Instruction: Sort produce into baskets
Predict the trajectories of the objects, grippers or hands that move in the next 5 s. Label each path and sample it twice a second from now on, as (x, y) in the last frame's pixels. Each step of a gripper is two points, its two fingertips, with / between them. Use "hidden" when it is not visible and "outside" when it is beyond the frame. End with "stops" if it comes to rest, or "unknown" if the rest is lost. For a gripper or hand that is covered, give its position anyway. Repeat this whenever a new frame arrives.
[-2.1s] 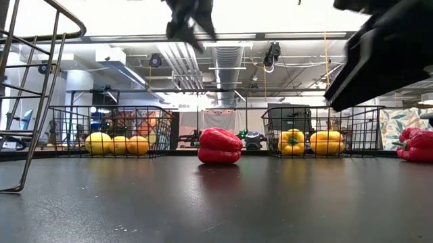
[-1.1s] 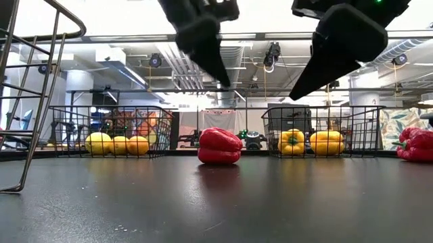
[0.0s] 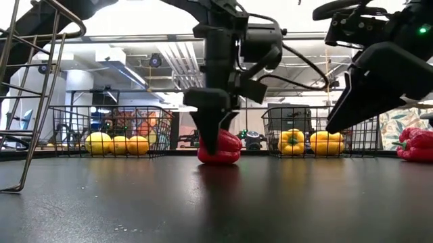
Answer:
red bell pepper: (219, 146) (174, 95) (129, 44) (93, 3) hidden hidden hidden hidden hidden hidden hidden
right gripper: (330, 134)/(327, 128) (327, 131)/(324, 125) (323, 129)/(321, 123) (319, 123)/(316, 116) (310, 101)/(307, 95) (300, 78)/(298, 73) (297, 73)/(294, 67) (297, 72)/(294, 65) (298, 72)/(294, 65) (337, 83)/(325, 78) (396, 101)/(371, 96)

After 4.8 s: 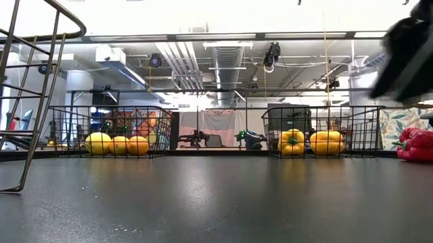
red bell pepper: hidden hidden hidden hidden hidden hidden hidden (250, 131) (251, 134) (251, 138) (259, 136)
left gripper: outside outside outside (319, 157)/(327, 148) (296, 134)/(296, 128) (268, 109)/(262, 104) (221, 79)/(215, 66) (174, 49)/(167, 28) (179, 53)/(174, 33) (198, 65)/(194, 48) (244, 84)/(234, 80)
right gripper: (396, 101)/(371, 96) outside outside outside outside outside outside (243, 135)/(256, 131) (240, 133)/(255, 131) (237, 130)/(254, 131) (270, 107)/(278, 79)

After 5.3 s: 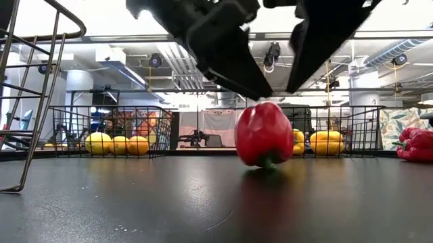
red bell pepper: (264, 134) (293, 135) (323, 135) (331, 136) (320, 138) hidden hidden hidden hidden hidden hidden
left gripper: (271, 95)/(258, 100) (297, 116)/(282, 119) (322, 138)/(306, 137) (343, 135)/(320, 134) (347, 142)/(318, 136) outside outside outside outside outside outside
right gripper: (290, 92)/(292, 47) (331, 96)/(330, 62) (371, 99)/(368, 77) (374, 132)/(366, 106) (359, 140)/(354, 114) (361, 111)/(356, 92) (366, 76)/(362, 64) (372, 40)/(369, 36) (366, 42)/(349, 42) (360, 45)/(343, 44) (360, 48)/(346, 46)

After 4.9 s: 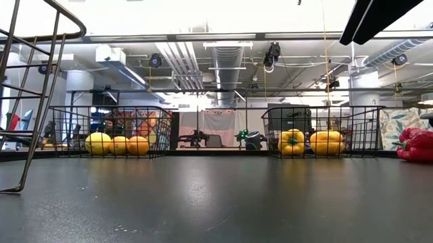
red bell pepper: (417, 144) (417, 144) (417, 144) (417, 144) (418, 145) (396, 139) (340, 124) (242, 123) (242, 140) stops
metal wire basket: (28, 95) (28, 95) (45, 97) stops
left gripper: outside outside outside outside outside outside outside (161, 14)/(156, 18) (224, 33)/(214, 42) (234, 67)/(222, 73) (244, 101)/(230, 104)
right gripper: (358, 44)/(343, 44) (366, 67)/(357, 53) (415, 121)/(429, 107) (427, 140)/(427, 128) (432, 151)/(423, 139) (407, 144)/(397, 132) (344, 122)/(339, 112) (237, 115)/(250, 115) (237, 132)/(252, 131) (250, 108)/(257, 105) (262, 83)/(263, 80)

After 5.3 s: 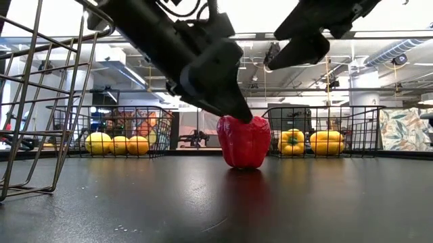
metal wire basket: (46, 97) (46, 97) (46, 97) (46, 97) (46, 97) (45, 97) (44, 98) (43, 99) (43, 99) (37, 97) (30, 96)
left gripper: (250, 122)/(235, 122) outside outside outside outside outside outside (66, 57)/(60, 60) outside outside outside
right gripper: (270, 69)/(266, 64) (280, 70)/(276, 65) (289, 72)/(286, 67) (299, 73)/(296, 68) (298, 77)/(295, 73) (298, 79)/(295, 74) (299, 80)/(296, 75) (299, 80)/(296, 75) (299, 80)/(296, 75) (301, 81)/(298, 77) (288, 71)/(286, 65)

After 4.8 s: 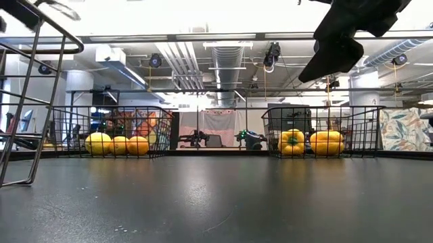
left gripper: outside outside (157, 29)/(158, 17) (143, 21)/(141, 14) (120, 31)/(119, 28) (115, 48)/(114, 44) (112, 49)/(111, 46) (111, 53)/(110, 50) (113, 66)/(111, 62) (114, 74)/(113, 71) (115, 79)/(114, 77)
right gripper: (302, 82)/(299, 78) (267, 54)/(267, 47) (272, 35)/(274, 27) (335, 28)/(338, 24) (360, 22)/(363, 18) (350, 37)/(352, 33) (342, 52)/(344, 48) (337, 61)/(339, 57) (334, 71)/(336, 68) (334, 76)/(336, 72) (334, 76)/(336, 72)

